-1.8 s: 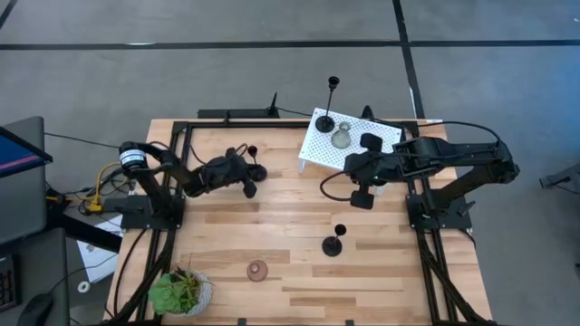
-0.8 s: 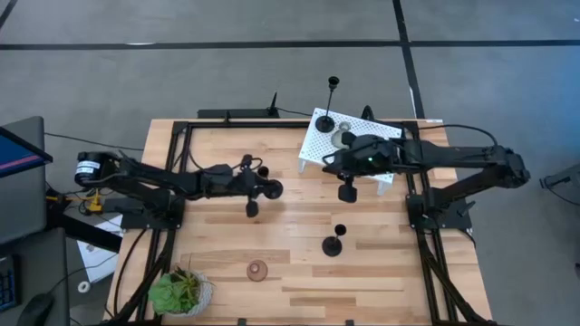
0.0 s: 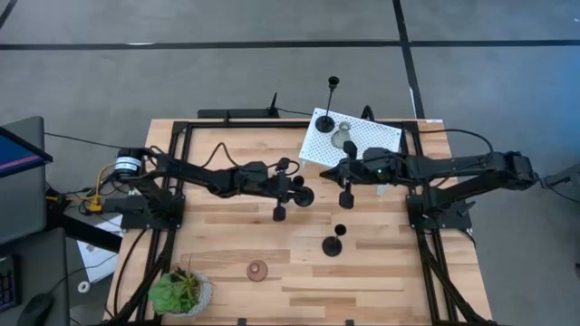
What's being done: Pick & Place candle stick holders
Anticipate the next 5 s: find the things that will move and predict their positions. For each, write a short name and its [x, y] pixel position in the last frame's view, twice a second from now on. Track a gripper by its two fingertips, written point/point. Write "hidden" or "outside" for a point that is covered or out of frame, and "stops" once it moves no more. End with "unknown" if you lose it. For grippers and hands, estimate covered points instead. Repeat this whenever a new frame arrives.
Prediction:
black candlestick holder: [302, 191] [305, 192] [305, 193] [305, 193] [305, 193] [310, 190] [317, 187] [337, 167] [359, 147] [363, 130] [361, 118]
left gripper: [305, 193]/[306, 189] [308, 194]/[309, 190] [308, 194]/[309, 191] [308, 195]/[309, 191] [308, 195]/[309, 191] [308, 195]/[309, 189] [309, 196]/[310, 186] [297, 193]/[298, 183] [284, 189]/[284, 180] stops
right gripper: [319, 176]/[319, 174] [316, 180]/[316, 177] [311, 188]/[311, 180] [306, 191]/[306, 183] [303, 190]/[303, 185] [307, 188]/[307, 184] [312, 186]/[312, 182] [334, 165]/[335, 162] [356, 143]/[358, 140] [361, 126]/[363, 124] [360, 114]/[363, 111]

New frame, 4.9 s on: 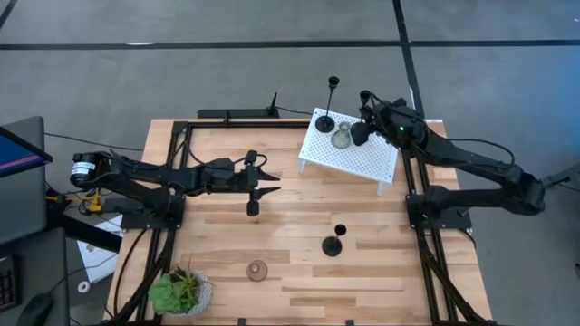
right gripper: [360, 114]/[362, 111] [359, 114]/[363, 110] [358, 113]/[364, 109] [357, 113]/[365, 108] [362, 138]/[369, 130] [367, 163]/[372, 151] [356, 198]/[357, 187] [344, 227]/[342, 218] [336, 239]/[335, 231] [332, 238]/[332, 233] [338, 240]/[338, 236]

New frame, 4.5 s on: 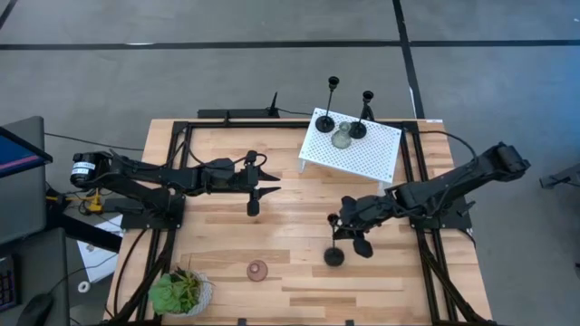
right gripper: [332, 238]/[332, 233] [338, 240]/[338, 236] [345, 242]/[345, 238] [348, 242]/[348, 239] [347, 239]/[346, 236] [347, 231]/[347, 228] [343, 237]/[341, 234] [342, 242]/[338, 236] [342, 246]/[336, 233] [337, 249]/[333, 239] [334, 246]/[333, 242]

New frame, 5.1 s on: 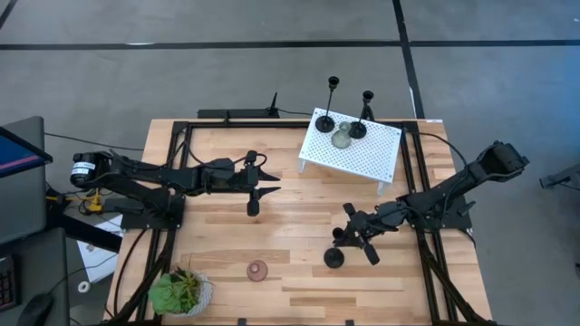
black candlestick holder: [335, 249] [336, 238] [348, 212] [374, 165] [386, 143] [394, 126] [390, 120] [387, 119] [387, 119] [387, 119] [392, 120]
right gripper: [333, 245]/[333, 243] [335, 233]/[334, 230] [348, 207]/[347, 204] [377, 161]/[377, 158] [388, 141]/[389, 138] [396, 128]/[397, 125] [391, 122]/[393, 119] [388, 121]/[389, 118] [387, 120]/[389, 118] [387, 120]/[389, 118] [392, 121]/[394, 119]

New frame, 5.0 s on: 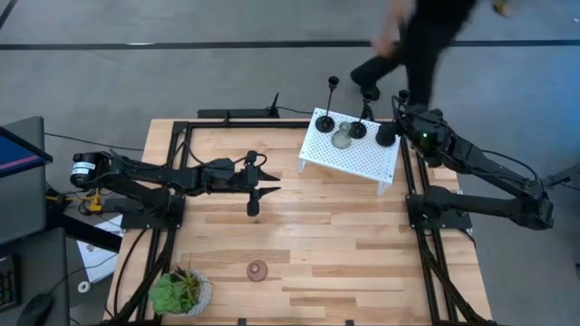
left gripper: [281, 188]/[281, 179] [281, 188]/[281, 179] [281, 188]/[281, 179] [281, 188]/[281, 179] [281, 188]/[281, 179] [281, 189]/[281, 180] [280, 189]/[280, 181] [279, 190]/[279, 182] [278, 191]/[278, 183] [277, 194]/[277, 185] [275, 197]/[275, 190]
right gripper: [392, 121]/[394, 119] [392, 121]/[394, 119] [395, 120]/[396, 117] [395, 120]/[397, 117] [393, 119]/[399, 114] [392, 121]/[403, 110] [387, 153]/[394, 139] [372, 199]/[372, 193] [356, 223]/[356, 216] [342, 236]/[343, 229] [338, 228]/[339, 222]

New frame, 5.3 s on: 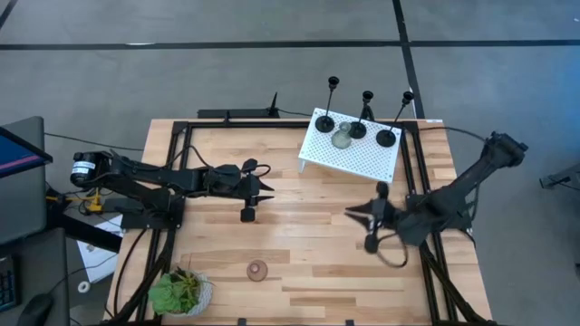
round pink candle holder: [257, 271] [257, 271] [257, 271] [257, 271] [257, 271] [263, 270] [268, 270] [279, 267] [295, 261] [302, 257] [307, 253]
left gripper: [275, 197]/[275, 190] [275, 196]/[275, 191] [271, 206]/[271, 204] [248, 243]/[250, 241] [231, 264]/[233, 264] [244, 270]/[246, 269] [257, 276]/[259, 274] [273, 272]/[274, 271] [291, 257]/[293, 255] [303, 250]/[305, 248] [306, 251]/[307, 250]
right gripper: [343, 214]/[344, 208] [368, 194]/[368, 191] [365, 201]/[365, 198] [364, 204]/[364, 201] [363, 204]/[363, 202] [363, 204]/[363, 202] [363, 204]/[363, 202] [363, 203]/[363, 200] stops

